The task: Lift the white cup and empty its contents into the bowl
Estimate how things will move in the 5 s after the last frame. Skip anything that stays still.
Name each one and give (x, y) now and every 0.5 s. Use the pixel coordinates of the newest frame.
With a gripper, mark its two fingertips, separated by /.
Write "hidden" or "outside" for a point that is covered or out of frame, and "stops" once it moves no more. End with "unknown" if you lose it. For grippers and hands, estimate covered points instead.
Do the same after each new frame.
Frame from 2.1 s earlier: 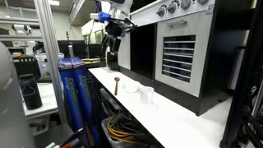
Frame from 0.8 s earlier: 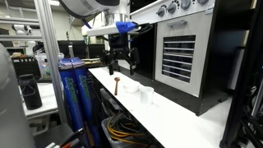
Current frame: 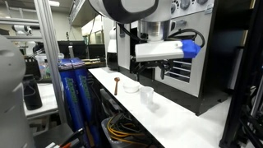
gripper: (162, 77)/(140, 80) (152, 81)/(132, 83) (152, 81)/(132, 82) (155, 87)/(135, 88) (158, 92)/(139, 94) (159, 95)/(140, 96) (159, 95)/(141, 98) (158, 96)/(140, 99) (155, 96)/(138, 99) (156, 100)/(139, 102) (159, 101)/(142, 103)

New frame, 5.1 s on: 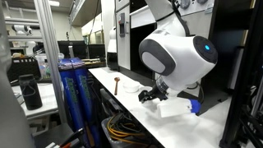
white cup: (147, 96) (147, 96) (147, 96) (144, 96) (142, 96) (143, 96) (143, 90) (143, 83) (144, 79) (144, 76) (143, 75)
gripper: (159, 100)/(143, 103) (158, 100)/(142, 103) (156, 99)/(141, 102) (149, 98)/(142, 100) (145, 100)/(144, 101) (147, 99)/(145, 100) (149, 89)/(148, 90) (147, 80)/(146, 81) (148, 75)/(147, 75) (150, 71)/(148, 71) (147, 70)/(146, 70)

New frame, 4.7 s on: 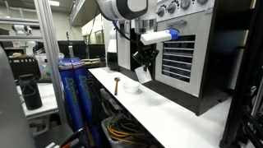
white cup: (143, 75) (143, 75) (143, 75) (143, 75) (143, 75) (143, 75) (144, 76) (145, 71) (142, 68) (138, 69) (137, 70)
gripper: (148, 70)/(146, 71) (147, 70)/(146, 70) (147, 70)/(146, 70) (147, 70)/(146, 70) (147, 70)/(146, 70) (148, 70)/(146, 71) (148, 71)/(147, 71) (149, 63)/(148, 64) (145, 61)/(144, 62) (141, 62)/(140, 63) (139, 62)/(138, 62)

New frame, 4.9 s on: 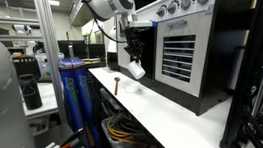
white cup: (137, 69) (136, 70) (137, 71) (137, 72) (136, 73) (137, 73) (138, 73) (136, 73) (135, 74) (138, 75) (140, 74)

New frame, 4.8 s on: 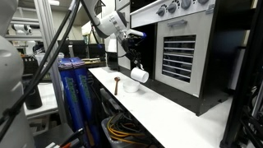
white cup: (140, 74) (140, 74) (139, 74) (140, 74) (140, 73) (141, 72) (141, 71) (141, 71) (140, 70) (139, 70) (137, 69)
gripper: (140, 66)/(140, 66) (140, 65)/(139, 65) (139, 66)/(138, 66) (140, 66)/(139, 66) (139, 66)/(138, 66) (140, 65)/(140, 65) (141, 64)/(140, 63) (140, 63)/(139, 63) (139, 63)/(139, 62) (138, 63)/(138, 62) (136, 62)/(136, 62)

